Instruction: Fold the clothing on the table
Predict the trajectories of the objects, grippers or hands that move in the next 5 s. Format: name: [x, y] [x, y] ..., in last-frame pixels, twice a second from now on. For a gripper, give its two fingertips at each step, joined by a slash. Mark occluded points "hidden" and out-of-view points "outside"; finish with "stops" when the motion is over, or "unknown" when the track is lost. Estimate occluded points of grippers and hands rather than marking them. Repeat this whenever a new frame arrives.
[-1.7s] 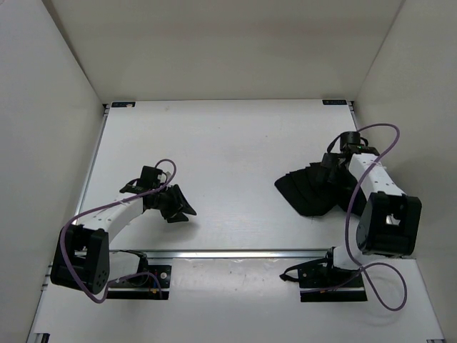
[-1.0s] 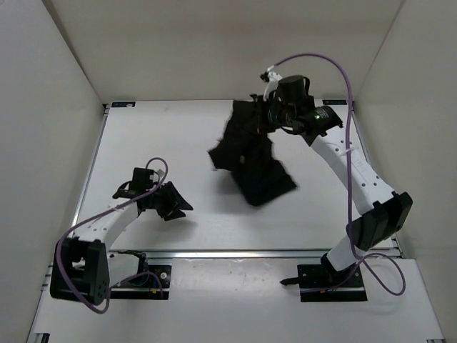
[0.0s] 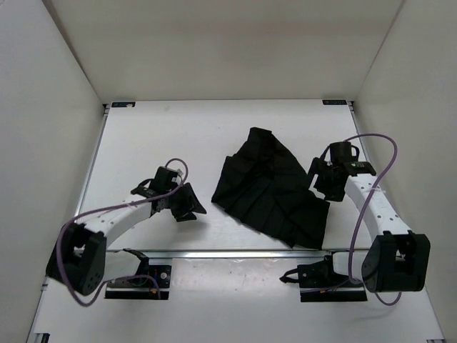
black pleated skirt: [272, 191] [272, 191] [272, 191] [274, 185] [256, 176] [230, 171] [227, 173] [223, 176] stops
robot's left gripper: [196, 217]/[206, 210] [205, 199]/[216, 192] [210, 194]/[216, 190] [223, 194]/[223, 194] [222, 140]/[222, 140] [206, 183]/[206, 183] [188, 141]/[188, 141] [189, 200]/[189, 200] [189, 200]/[189, 200] [189, 203]/[189, 203] [189, 205]/[189, 205]
robot's right gripper: [305, 189]/[323, 197] [291, 201]/[310, 204] [290, 201]/[308, 205] [290, 201]/[307, 205] [291, 198]/[307, 203] [258, 201]/[270, 201] [260, 193]/[272, 194] [241, 207]/[256, 206] [255, 178]/[255, 178] [267, 180]/[279, 179] [265, 191]/[278, 193]

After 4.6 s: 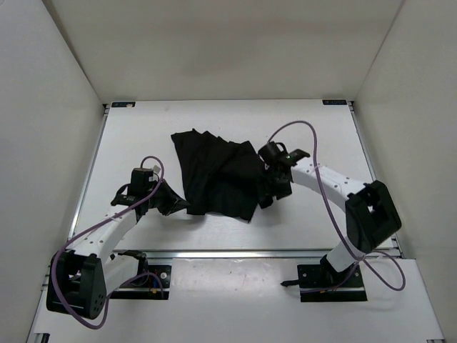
black pleated skirt: [221, 176] [223, 176] [222, 176] [226, 161] [237, 158] [233, 142] [229, 143] [233, 178] [236, 187] [239, 172] [243, 159]
robot's left gripper: [189, 204]/[189, 204] [190, 205]/[190, 205] [190, 206]/[190, 206] [189, 178]/[189, 178] [180, 132]/[180, 132] [187, 98]/[187, 98] [183, 124]/[183, 124] [192, 217]/[192, 217] [192, 234]/[192, 234] [192, 153]/[196, 145] [190, 165]/[193, 153]
robot's right gripper: [263, 199]/[276, 197] [262, 190]/[274, 192] [248, 211]/[258, 214] [248, 187]/[248, 187] [281, 139]/[281, 139] [272, 99]/[272, 99] [281, 128]/[281, 128] [286, 230]/[286, 230] [288, 237]/[288, 237] [285, 146]/[287, 147] [295, 151]/[308, 161]

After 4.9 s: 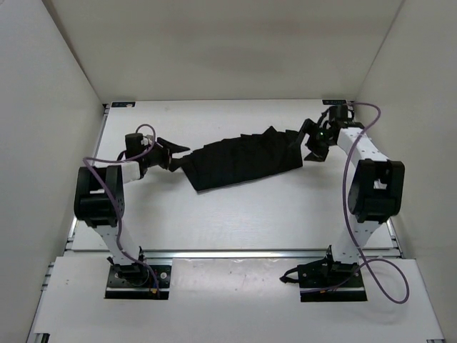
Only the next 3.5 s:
black pleated skirt: [243, 159] [243, 159] [243, 159] [243, 169] [243, 178] [240, 182] stops
robot's left gripper: [188, 161]/[189, 149] [191, 183]/[199, 172] [201, 182]/[201, 181] [220, 193]/[220, 193] [224, 196]/[224, 196] [222, 197]/[222, 197] [217, 201]/[220, 198] [199, 204]/[205, 198]
robot's right gripper: [290, 148]/[304, 157] [292, 156]/[304, 166] [295, 163]/[295, 163] [317, 170]/[317, 170] [244, 169]/[244, 169] [227, 197]/[227, 197] [219, 203]/[226, 199] [224, 182]/[240, 177]

